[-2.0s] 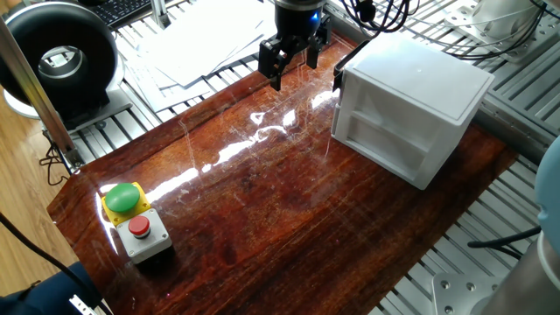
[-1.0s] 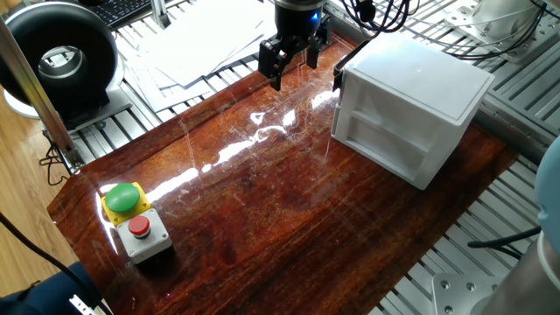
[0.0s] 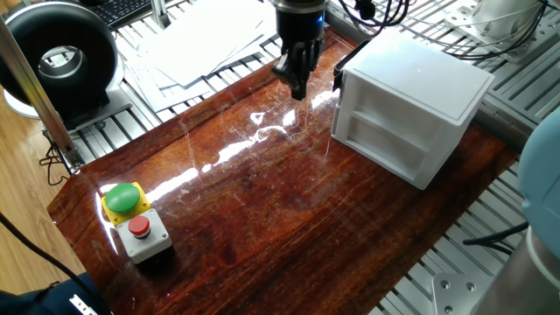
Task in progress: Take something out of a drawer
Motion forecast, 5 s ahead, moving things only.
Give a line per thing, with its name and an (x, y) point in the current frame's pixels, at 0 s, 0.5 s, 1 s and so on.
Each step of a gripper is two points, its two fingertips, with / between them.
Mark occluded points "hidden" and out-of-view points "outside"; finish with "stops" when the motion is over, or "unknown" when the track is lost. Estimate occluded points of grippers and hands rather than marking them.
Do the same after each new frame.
gripper: (299, 96)/(299, 96) (309, 87)/(309, 87) (314, 74)/(315, 74) (309, 70)/(310, 70) (307, 69)/(307, 69) (306, 70)/(306, 69) (308, 63)/(308, 63) (330, 35)/(330, 34) (351, 32)/(351, 31) (358, 41)/(358, 41) (356, 43)/(356, 42)

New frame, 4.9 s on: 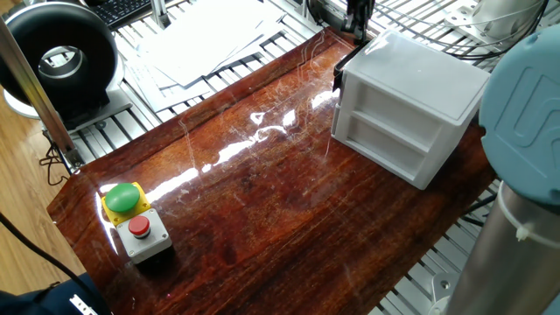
white plastic drawer with black handle: (405, 92) (405, 92) (405, 92) (405, 92) (405, 92) (405, 92) (405, 92) (403, 91) (399, 90) (395, 88) (388, 85)
gripper: (358, 43)/(358, 43) (344, 40)/(344, 38) (334, 41)/(333, 39) (341, 48)/(337, 43) (342, 54)/(337, 48) (347, 56)/(337, 48) (347, 57)/(336, 49) (344, 59)/(333, 51) (342, 58)/(330, 50) (337, 55)/(326, 47) (332, 53)/(321, 45)

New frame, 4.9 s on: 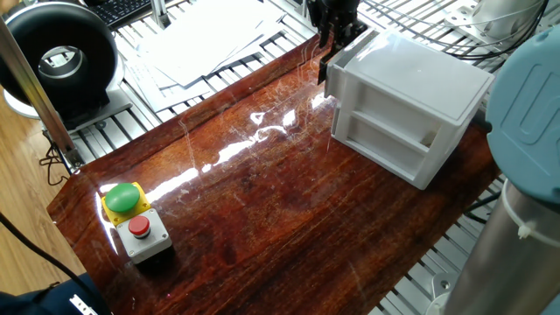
white plastic drawer with black handle: (389, 85) (384, 83) (382, 82) (382, 82) (383, 83) (385, 83) (387, 84) (386, 83) (382, 82) (379, 81) (377, 80)
gripper: (332, 53)/(321, 45) (326, 51)/(315, 43) (322, 51)/(311, 43) (324, 54)/(309, 43) (323, 56)/(307, 46) (326, 58)/(309, 49) (327, 58)/(311, 49) (324, 57)/(308, 48) (320, 55)/(304, 45) (318, 53)/(302, 44) (315, 53)/(300, 43)

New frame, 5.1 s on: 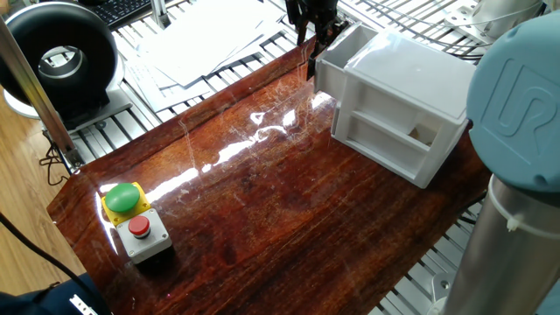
gripper: (315, 52)/(300, 43) (305, 49)/(290, 39) (302, 47)/(287, 37) (306, 42)/(290, 33) (311, 45)/(296, 36) (316, 48)/(300, 40) (319, 50)/(302, 42) (322, 57)/(303, 49) stops

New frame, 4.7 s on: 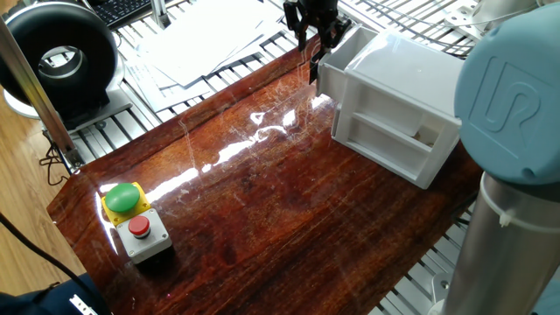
white plastic drawer with black handle: (380, 82) (380, 83) (381, 83) (382, 83) (380, 82) (378, 81) (371, 78) (366, 76) (364, 75) stops
gripper: (321, 58)/(302, 49) (321, 59)/(300, 50) (322, 60)/(302, 51) (321, 59)/(301, 51) (318, 59)/(298, 50) (313, 59)/(293, 50) (307, 56)/(288, 47) (297, 49)/(278, 41) (293, 45)/(274, 37) (301, 46)/(282, 39) (305, 50)/(286, 43)

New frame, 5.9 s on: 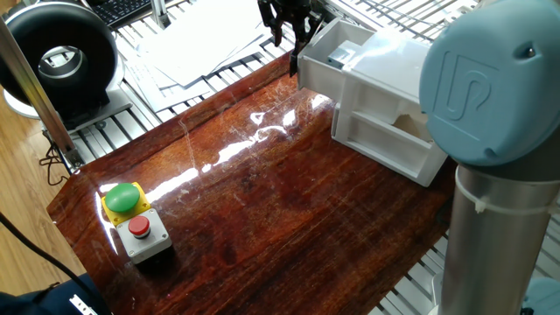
gripper: (295, 51)/(277, 43) (291, 50)/(272, 42) (291, 47)/(273, 40) (296, 38)/(278, 31) (302, 26)/(292, 15) (309, 34)/(309, 18) (320, 38)/(328, 17) (316, 47)/(328, 29) (314, 51)/(329, 31) (309, 49)/(326, 28) (308, 48)/(325, 27)

